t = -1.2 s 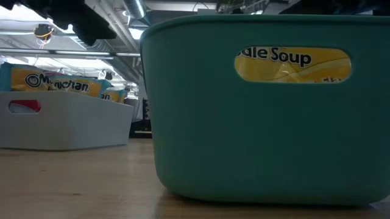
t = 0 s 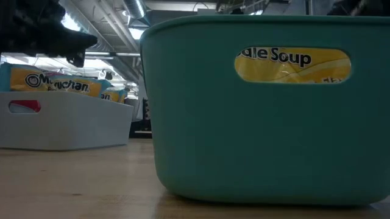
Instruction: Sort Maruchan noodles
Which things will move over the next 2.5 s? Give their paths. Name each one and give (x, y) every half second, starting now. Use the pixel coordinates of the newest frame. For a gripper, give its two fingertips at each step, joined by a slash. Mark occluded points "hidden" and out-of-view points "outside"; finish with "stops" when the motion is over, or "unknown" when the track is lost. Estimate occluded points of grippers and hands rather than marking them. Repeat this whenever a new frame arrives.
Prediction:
left gripper: (97, 40)/(80, 66) (101, 52)/(81, 75) (102, 55)/(81, 75) stops
right gripper: (305, 44)/(329, 60) (322, 58)/(347, 74) (326, 61)/(350, 77) stops

